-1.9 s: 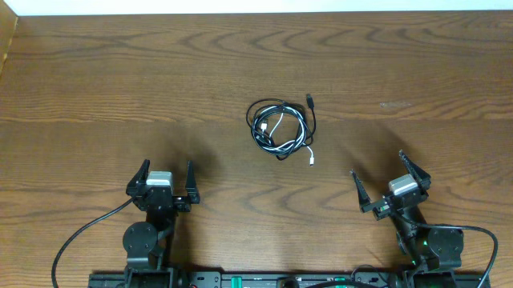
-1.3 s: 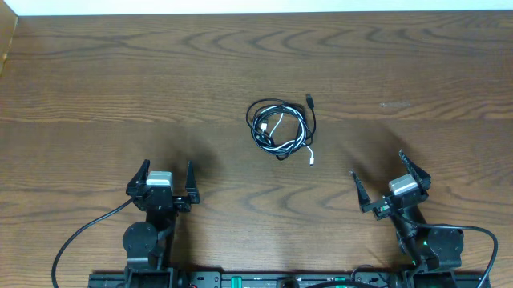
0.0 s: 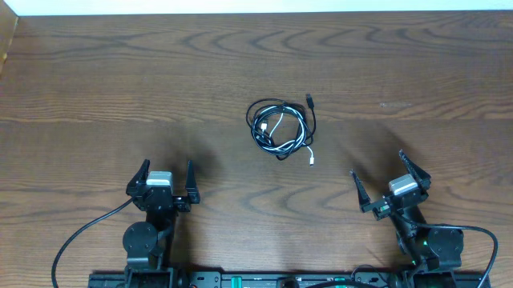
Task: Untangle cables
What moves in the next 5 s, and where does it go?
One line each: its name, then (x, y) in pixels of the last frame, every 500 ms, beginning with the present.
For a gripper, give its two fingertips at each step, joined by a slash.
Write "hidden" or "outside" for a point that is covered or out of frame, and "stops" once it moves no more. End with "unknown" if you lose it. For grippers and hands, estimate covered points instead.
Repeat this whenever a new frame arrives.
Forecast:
robot's left gripper: (151, 162)/(191, 164) (151, 162)/(191, 164) (150, 162)/(190, 164) (153, 160)/(193, 163) (156, 154)/(196, 158) (160, 126)/(200, 134) (172, 101)/(211, 110) (188, 89)/(222, 95) (189, 72)/(223, 79) (195, 78)/(226, 77) (198, 82)/(227, 80)
robot's right gripper: (355, 174)/(397, 155) (355, 174)/(397, 155) (355, 174)/(397, 154) (351, 177)/(391, 156) (352, 175)/(394, 153) (349, 152)/(388, 129) (333, 126)/(363, 101) (315, 113)/(338, 90) (302, 108)/(321, 92) (290, 116)/(303, 109) (288, 109)/(288, 109)

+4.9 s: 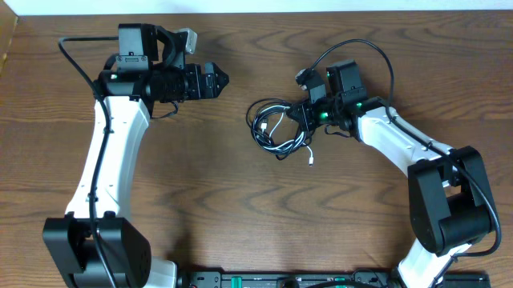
black cable: (280, 126) (307, 94) (309, 112) (311, 113) (311, 113) (311, 114) (313, 90) (329, 93) (332, 105) (308, 123) (297, 114)
white cable: (282, 131) (315, 107) (315, 130) (315, 131) (315, 131) (315, 133) (314, 107) (324, 107) (336, 122) (344, 158) (341, 160)
robot's left gripper: (197, 81)/(227, 79) (198, 82)/(227, 80) (232, 94)/(261, 88) (265, 105)/(289, 102) (259, 100)/(284, 93) (274, 100)/(288, 91) (265, 103)/(266, 103) (263, 105)/(264, 104) (230, 99)/(231, 99) (182, 72)/(183, 72) (166, 3)/(168, 2)
robot's right gripper: (288, 112)/(288, 112) (310, 64)/(310, 64) (309, 69)/(309, 69) (310, 71)/(310, 71) (310, 71)/(310, 71) (311, 73)/(311, 73) (347, 34)/(347, 34) (431, 16)/(431, 16) (491, 67)/(491, 67) (465, 70)/(465, 70) (368, 67)/(387, 63)

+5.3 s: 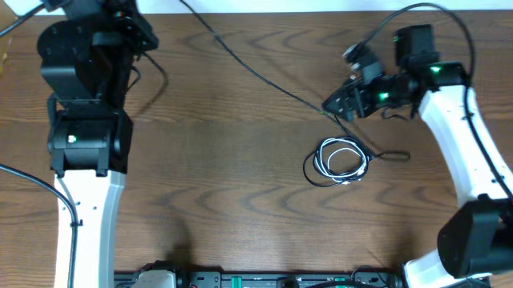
black cable: (289, 106) (282, 104) (276, 103) (273, 95) (276, 76) (284, 89) (296, 108) (303, 114) (305, 115) (307, 117) (311, 117)
white cable: (341, 160) (340, 160) (339, 159) (337, 149) (335, 122) (330, 127) (324, 131) (326, 133) (330, 135) (334, 137) (341, 140)
robot's left gripper: outside (105, 8)/(107, 7) (103, 19)/(105, 18) (106, 25)/(107, 24) (107, 27)/(109, 27) (146, 48)/(147, 47) (158, 89)/(188, 72) (230, 110)/(257, 104) (277, 113)/(300, 108) (297, 120)/(316, 116) (307, 128)/(320, 125)
robot's right gripper: (323, 106)/(343, 95) (315, 123)/(333, 106) (320, 136)/(339, 121) (329, 56)/(329, 56) outside (335, 14)/(335, 14) (325, 31)/(325, 31) (325, 31)/(325, 31) (325, 32)/(325, 32) (324, 35)/(324, 35) (320, 35)/(320, 35)

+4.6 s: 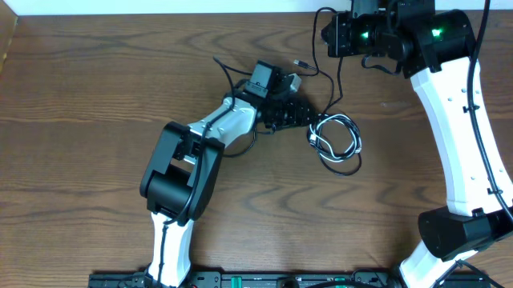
black cable: (308, 117) (312, 117) (314, 117) (326, 100) (329, 86) (329, 74) (306, 73) (287, 80) (283, 88) (280, 96) (278, 92)
white cable: (335, 138) (342, 140) (345, 141) (341, 131) (302, 110) (254, 86) (221, 76) (208, 90) (213, 79) (218, 69) (223, 61)
robot's left gripper: (300, 121)/(318, 119) (311, 129)/(323, 127) (322, 129)/(327, 129) (316, 126)/(317, 126) (303, 125)/(304, 125) (227, 71)/(229, 71) (179, 64)/(180, 64) (173, 64)/(174, 63) (179, 61)/(180, 60) (190, 33)/(191, 32) (192, 6)/(193, 6)
robot's right gripper: (323, 35)/(323, 35) (319, 34)/(319, 34) (316, 31)/(316, 31) outside outside outside (502, 29)/(502, 29) (409, 36)/(410, 36) (360, 41)/(395, 36) (348, 44)/(381, 34) (323, 39)/(352, 25)

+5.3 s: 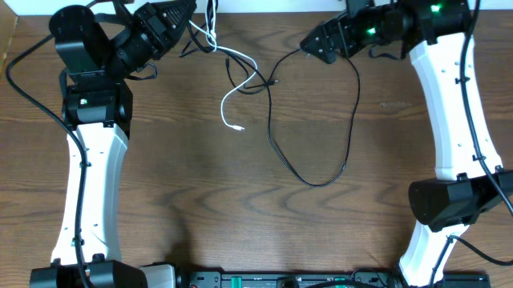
black cable: (276, 90) (273, 80) (273, 80) (271, 77) (295, 82) (311, 86) (309, 86) (325, 106) (330, 124) stops
white cable: (224, 58) (222, 45) (224, 45) (228, 43) (252, 38) (293, 49) (310, 56) (299, 98) (329, 123) (324, 117) (323, 112)
robot's left gripper: (192, 3)/(192, 3) outside outside outside (188, 14)/(189, 13) (170, 19)/(171, 19) (206, 42)/(209, 41) (206, 53)/(223, 47) (235, 60)/(257, 58) (258, 75)/(282, 73) (279, 90)/(305, 81)
robot's right gripper: (301, 46)/(328, 29) (288, 59)/(309, 42) (263, 85)/(273, 62) (256, 66)/(257, 65) (325, 67)/(325, 67) (379, 73)/(379, 73) (326, 79)/(326, 79) (337, 39)/(337, 39) (347, 38)/(347, 38) stops

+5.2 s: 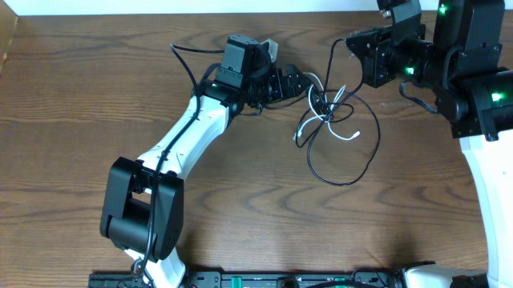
black cable: (330, 120) (330, 121) (330, 121) (330, 121) (330, 122) (321, 121) (294, 117) (286, 113) (290, 114) (297, 118) (298, 117)
white cable: (323, 110) (324, 114) (324, 115) (325, 116) (325, 117) (312, 108) (257, 88) (246, 73) (253, 71) (261, 80) (270, 77)
robot's left gripper: (283, 91)/(310, 81) (285, 86)/(311, 74) (288, 85)/(313, 68) (300, 97)/(326, 82) (305, 95)/(328, 82) (302, 89)/(303, 89) (230, 58)/(231, 58) (232, 24)/(233, 24) (238, 20)/(238, 19) (269, 33)/(269, 32) (274, 36)/(275, 35)
robot's right gripper: (348, 42)/(348, 42) (348, 42)/(348, 42) (348, 43)/(348, 43) (349, 44)/(349, 44) (350, 46)/(350, 46) (352, 47)/(352, 47) (348, 54)/(348, 54) (310, 54)/(320, 51) (278, 42)/(292, 28) (271, 18)/(290, 8) (289, 11)/(289, 11)

